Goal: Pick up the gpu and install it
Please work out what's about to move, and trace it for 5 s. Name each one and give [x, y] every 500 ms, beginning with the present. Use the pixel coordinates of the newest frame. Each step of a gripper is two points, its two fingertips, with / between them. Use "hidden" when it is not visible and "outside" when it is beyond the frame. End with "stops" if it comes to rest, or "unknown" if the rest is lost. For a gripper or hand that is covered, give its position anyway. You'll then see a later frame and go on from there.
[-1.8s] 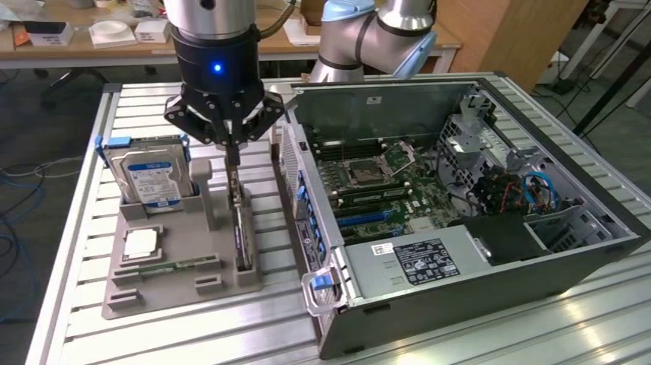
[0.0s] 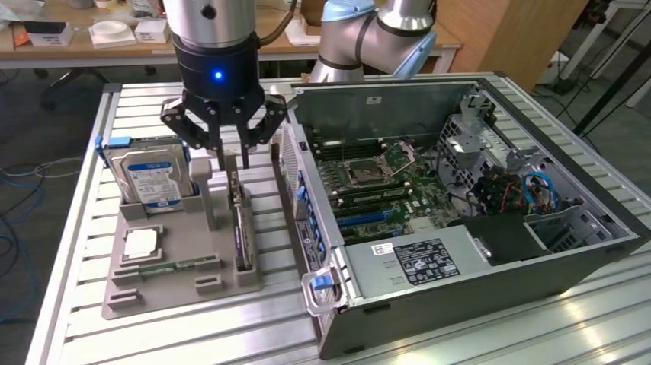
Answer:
gripper: [245, 165]/[224, 167] [245, 170]/[225, 171] [246, 175]/[226, 176] [246, 179]/[227, 181] [247, 184]/[227, 185] [247, 189]/[228, 191] [245, 194]/[226, 196] [244, 199]/[225, 201] [244, 203]/[226, 205] stops

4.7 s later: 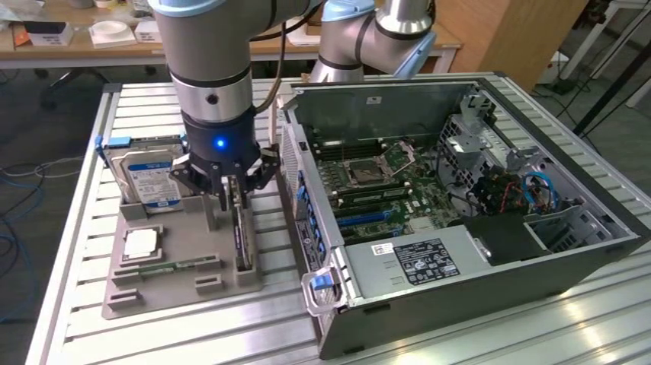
gripper: [244, 206]/[226, 207] [245, 206]/[226, 208] [245, 208]/[226, 210] [245, 211]/[227, 213] [246, 215]/[227, 217] [246, 222]/[229, 224] [248, 226]/[230, 228] stops

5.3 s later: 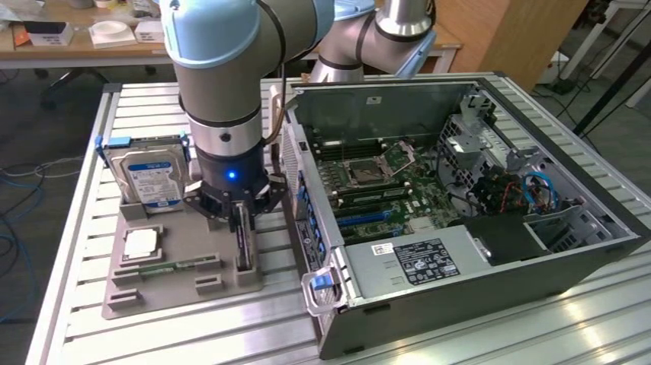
graphics card: [242, 226] [242, 226] [243, 226] [243, 226] [243, 226] [243, 224] [242, 220] [242, 217] [240, 209] [239, 201] [239, 193]
gripper: [252, 226]/[235, 228] [251, 227]/[236, 228] [249, 227]/[238, 228] [249, 227]/[238, 228] [249, 227]/[238, 228] [249, 226]/[238, 227] [249, 222]/[237, 224] [248, 217]/[236, 218] [247, 210]/[236, 211] [247, 202]/[234, 203] [246, 193]/[233, 194]

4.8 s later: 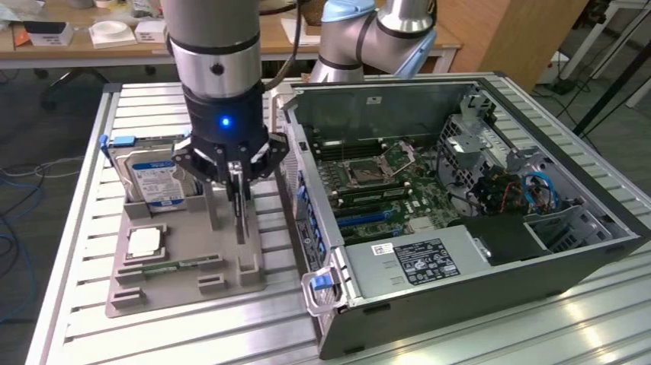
graphics card: [239, 197] [238, 187] [237, 178] [236, 169] [235, 160] [234, 151] [233, 143] [232, 139] stops
gripper: [246, 197]/[234, 198] [245, 187]/[232, 188] [245, 178]/[231, 179] [244, 168]/[230, 170] [243, 159]/[229, 160] [242, 150]/[227, 151] [241, 142]/[226, 143] [241, 137]/[226, 138] stops

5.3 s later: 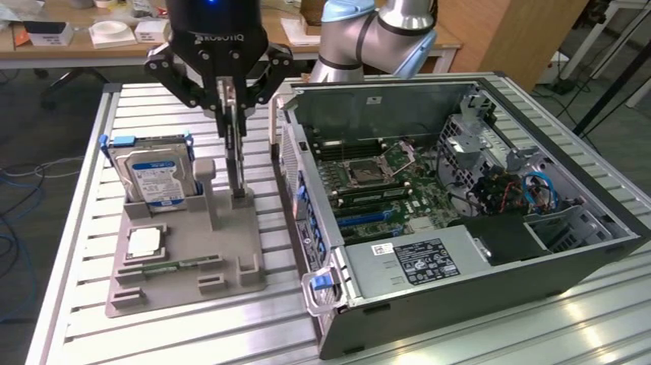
graphics card: [232, 134] [232, 127] [235, 126] [249, 125] [256, 124] [258, 124] [258, 124] [261, 124] [266, 124] [270, 123] [274, 123]
gripper: [240, 134]/[225, 134] [240, 126]/[224, 127] [242, 126]/[227, 127] [256, 125]/[241, 126] [265, 124]/[250, 125] [265, 124]/[250, 125] [265, 124]/[250, 125] [266, 124]/[251, 125] [272, 123]/[257, 124] [276, 123]/[261, 124] [279, 123]/[264, 124]

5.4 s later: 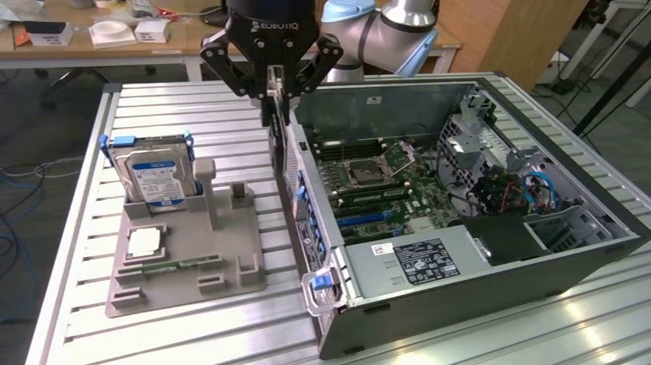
graphics card: [277, 123] [282, 123] [288, 122] [294, 122] [302, 122] [309, 121] [315, 121] [322, 121] [331, 120] [339, 119] [345, 119]
gripper: [282, 123]/[267, 123] [286, 122]/[272, 123] [291, 122]/[276, 123] [298, 121]/[284, 122] [306, 121]/[292, 121] [312, 120]/[299, 121] [318, 119]/[305, 120] [324, 119]/[311, 120] [332, 118]/[318, 119] [342, 117]/[328, 118] [349, 117]/[336, 117]

